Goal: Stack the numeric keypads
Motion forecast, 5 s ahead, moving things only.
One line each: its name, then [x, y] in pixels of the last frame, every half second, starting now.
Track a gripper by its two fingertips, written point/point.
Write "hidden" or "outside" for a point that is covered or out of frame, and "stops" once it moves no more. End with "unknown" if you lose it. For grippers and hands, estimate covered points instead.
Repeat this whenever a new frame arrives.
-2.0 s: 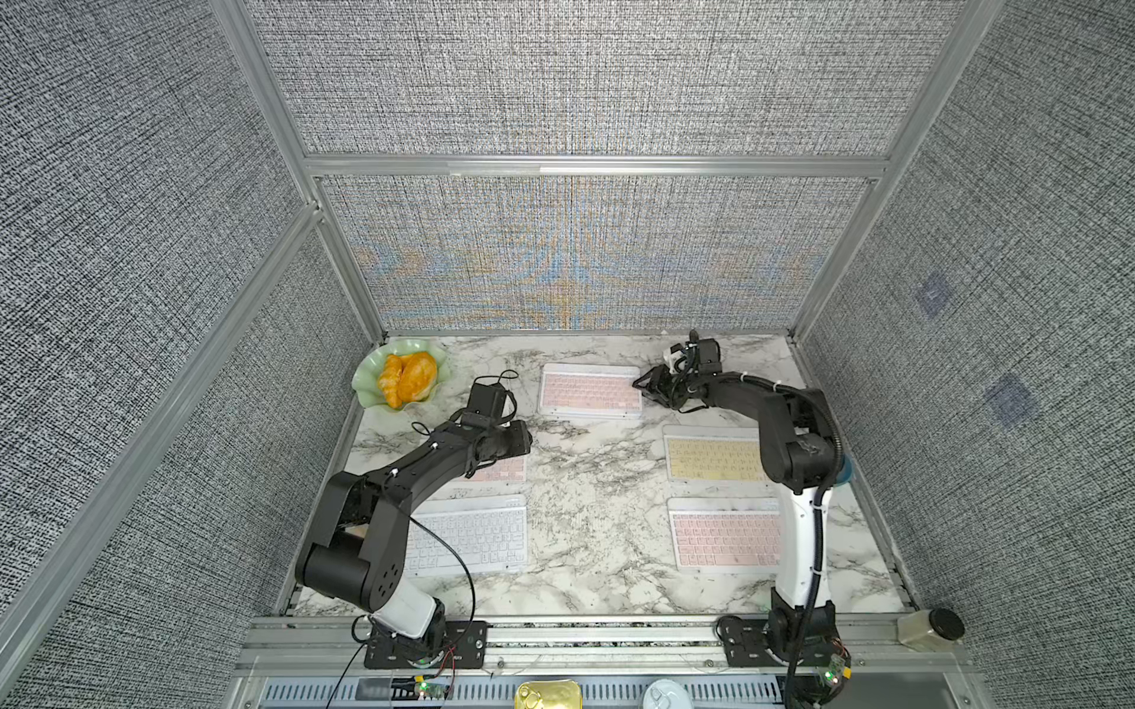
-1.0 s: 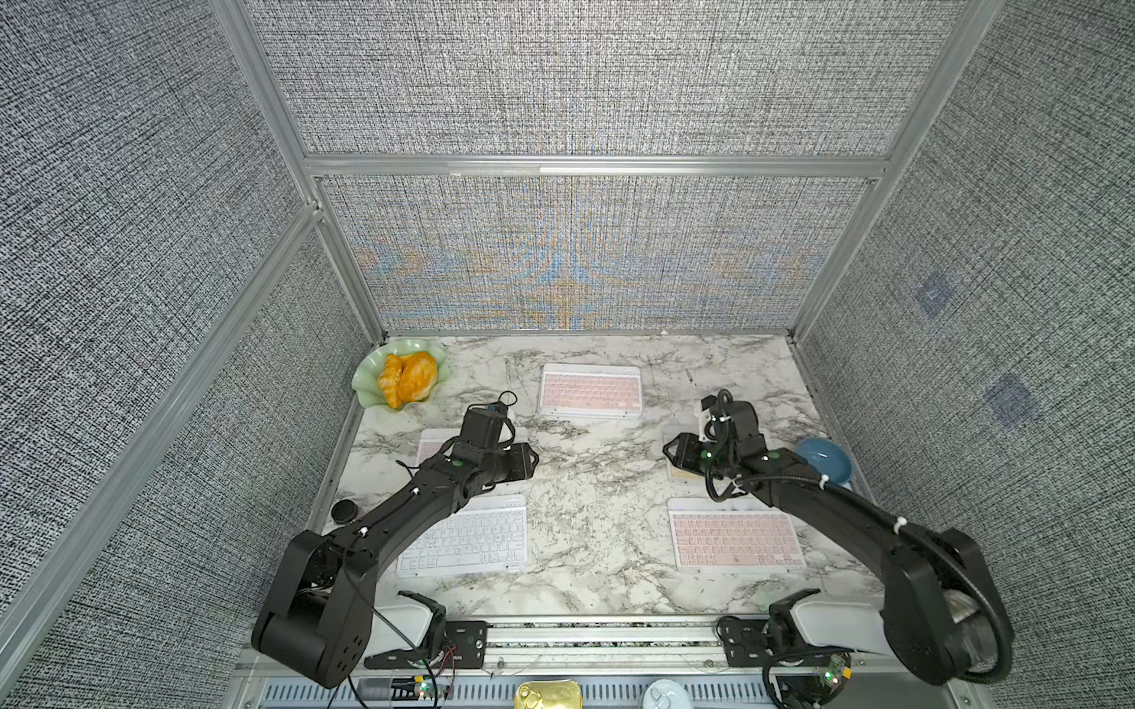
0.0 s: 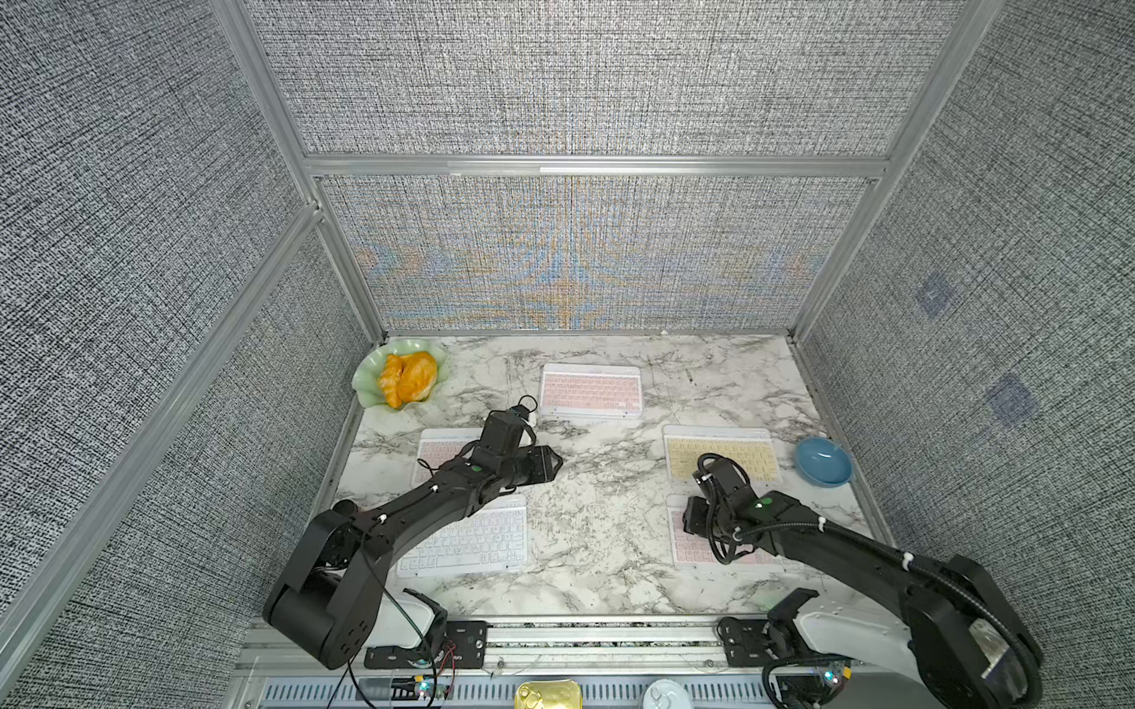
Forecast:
pink keyboard: [732, 534] [677, 507] [626, 497] stops
left gripper: [557, 471]/[560, 459] [555, 475]/[559, 463] [549, 479]/[551, 467] [557, 476]/[558, 464] [563, 482]/[565, 470] [567, 486]/[569, 473] [569, 494]/[571, 480] stops
right gripper: [683, 516]/[685, 526] [631, 487]/[633, 498] [583, 474]/[584, 483] [632, 483]/[634, 490] [657, 497]/[660, 504] [660, 502]/[663, 509] [656, 500]/[660, 507] stops

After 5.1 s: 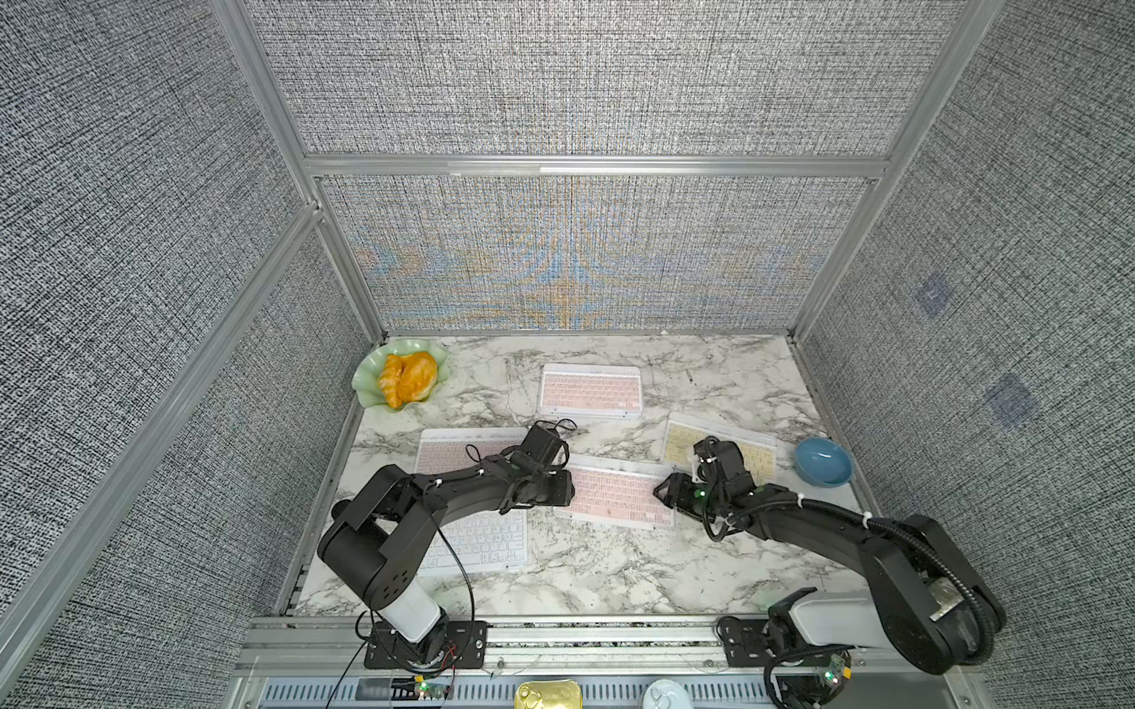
pink keyboard: [619, 493] [621, 493] [630, 487] [630, 487] [631, 486] [628, 482] [633, 464] [612, 407] [595, 363] [593, 369] [591, 375]
left gripper: [569, 500]/[571, 486] [573, 500]/[575, 486] [578, 498]/[580, 484] [579, 498]/[581, 484] [580, 498]/[582, 484] [580, 498]/[582, 484] [571, 470]/[573, 456] [552, 458]/[554, 444] [537, 449]/[539, 434] stops
right gripper: [653, 491]/[660, 502] [654, 495]/[661, 503] [653, 493]/[660, 502] [656, 493]/[663, 502] [660, 493]/[667, 502] [661, 489]/[667, 496] [665, 471]/[670, 477] [643, 413]/[649, 420] [626, 368]/[631, 375] stops

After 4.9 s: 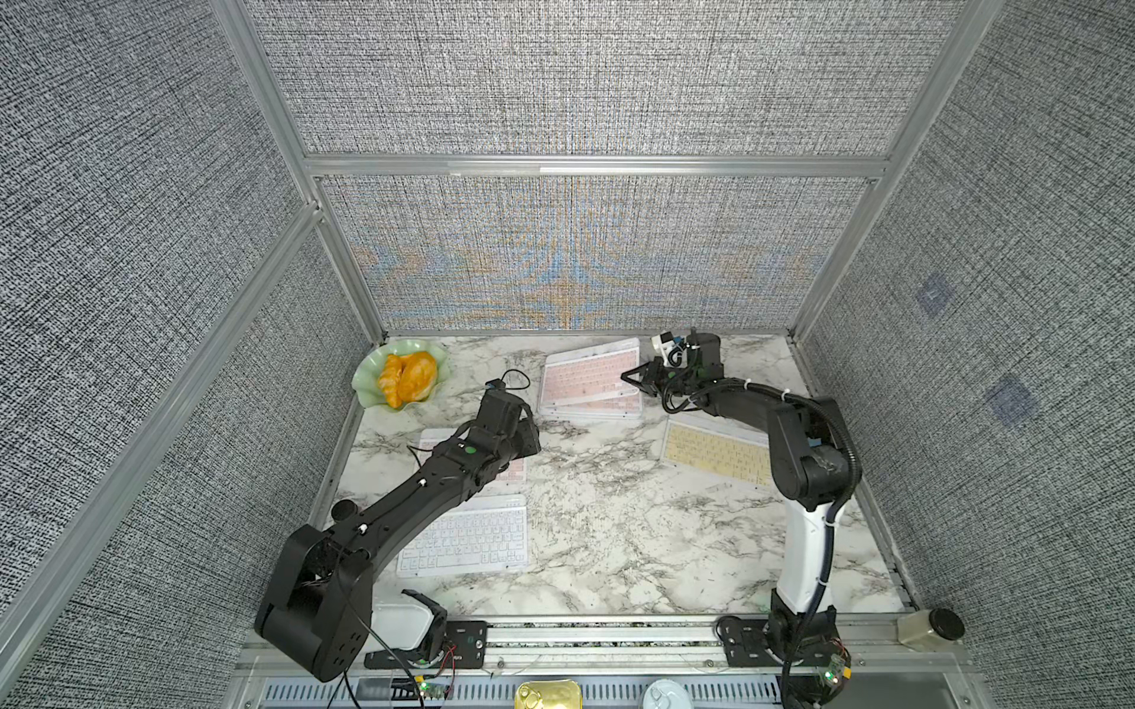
right gripper: [621, 374]/[626, 379] [623, 377]/[629, 382] [626, 380]/[631, 385] [628, 384]/[632, 389] [630, 386]/[634, 392] [633, 386]/[637, 393] [628, 388]/[633, 393] [633, 386]/[637, 392] [662, 417]/[665, 424] [682, 443]/[685, 451] [669, 456]/[670, 466]

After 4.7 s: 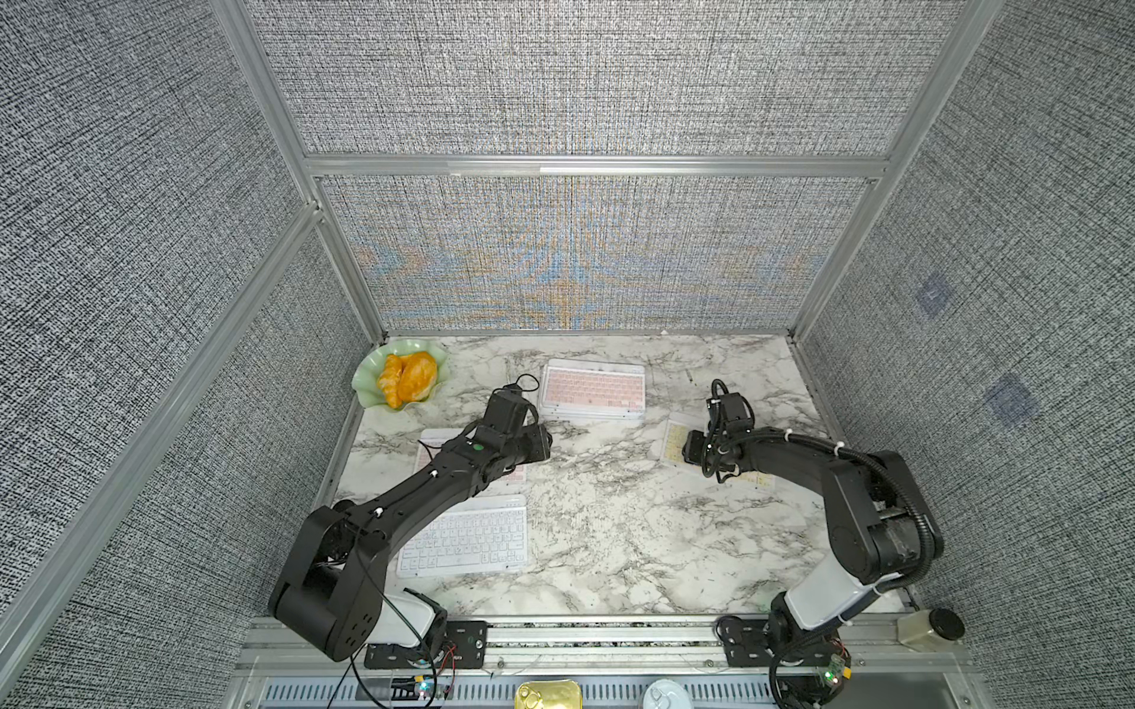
yellow keyboard: [716, 454] [699, 464] [677, 474] [646, 487] [633, 491] stops
left gripper: [548, 456]/[550, 441] [547, 460]/[549, 446] [547, 466]/[549, 452] [552, 473]/[554, 459] [563, 481]/[565, 467] [573, 491]/[575, 477] [576, 498]/[578, 484] [579, 500]/[581, 486] stops
right gripper: [683, 448]/[685, 457] [659, 461]/[661, 471] [633, 475]/[635, 485] [604, 490]/[607, 499] [623, 494]/[625, 502] [681, 491]/[683, 498] [679, 489]/[683, 497] [675, 488]/[679, 496] [670, 487]/[675, 495] stops

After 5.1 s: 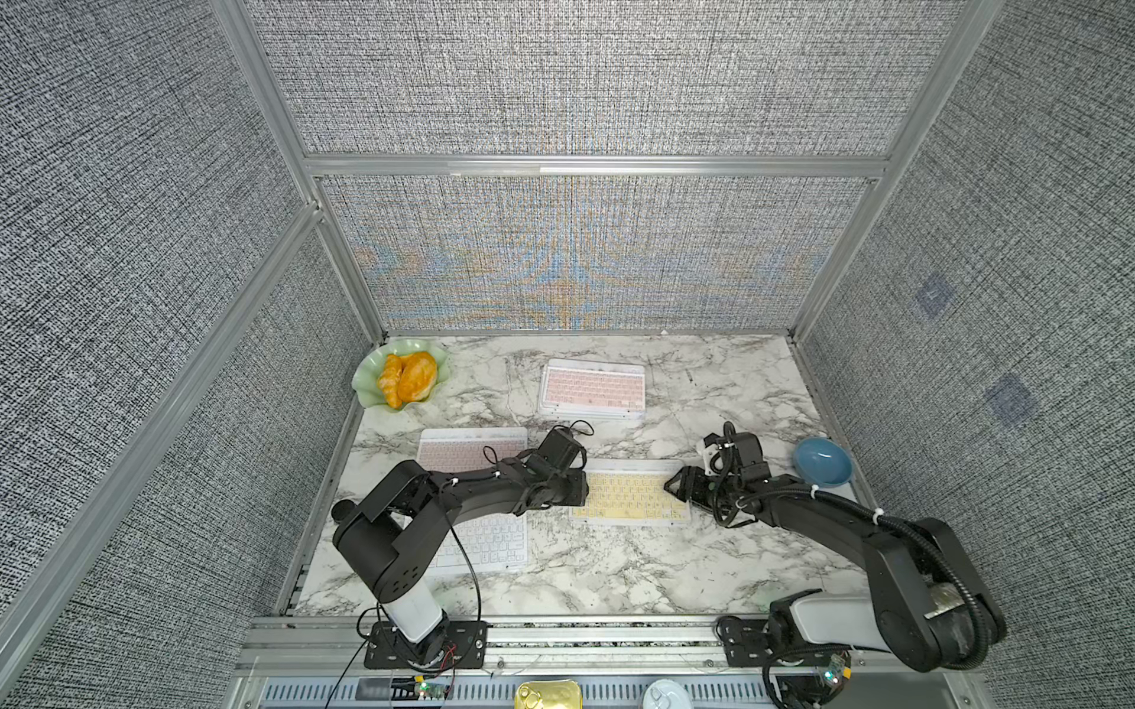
yellow keyboard: [631, 491] [635, 491] [635, 489] [637, 487] [637, 479] [637, 452] [615, 389] [602, 370] [597, 368] [593, 373] [588, 378]
left gripper: [585, 500]/[587, 486] [585, 498]/[587, 484] [588, 498]/[589, 484] [590, 498]/[591, 484] [591, 489]/[592, 475] [575, 469]/[577, 454] [541, 462]/[542, 447] [530, 464]/[531, 449] stops
right gripper: [663, 486]/[670, 495] [665, 487]/[672, 496] [662, 486]/[669, 495] [665, 488]/[671, 495] [667, 481]/[672, 488] [664, 454]/[670, 460] [642, 390]/[647, 395] [627, 370]/[633, 376] [622, 367]/[627, 372] [626, 370]/[631, 377] [630, 374]/[635, 382]

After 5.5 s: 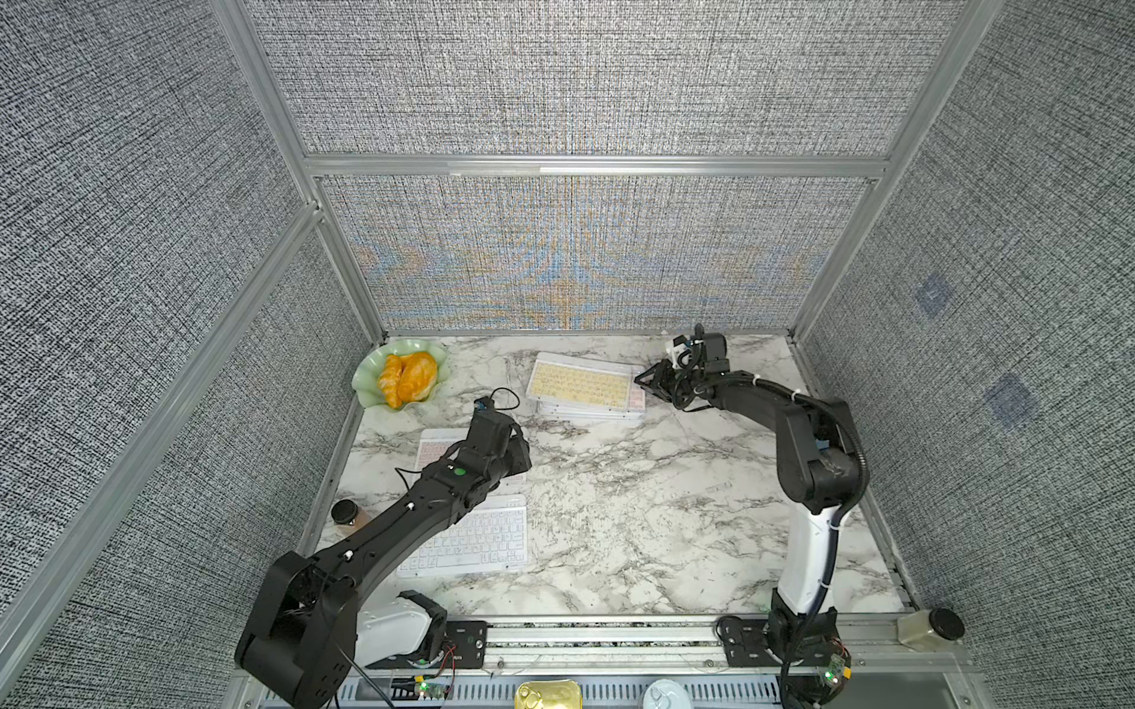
pink keyboard: [472, 456] [472, 456] [472, 456] [473, 454] [493, 453] [524, 455] [560, 454] [579, 456] [580, 456] [580, 456] [593, 458]
left gripper: [528, 468]/[528, 454] [527, 479]/[528, 464] [530, 470]/[532, 456] [536, 464]/[538, 450] [556, 464]/[559, 450] [587, 470]/[591, 457] [620, 473]/[624, 460] [621, 467]/[624, 454] [548, 449]/[549, 435] [537, 454]/[539, 440] [554, 464]/[555, 450]
right gripper: [635, 378]/[640, 386] [630, 418]/[635, 425] [637, 443]/[642, 450] [638, 443]/[643, 452] [642, 441]/[647, 450] [647, 437]/[653, 446] [665, 436]/[670, 445] [674, 445]/[679, 454] [657, 461]/[663, 468] [645, 459]/[651, 468] [643, 465]/[648, 474]

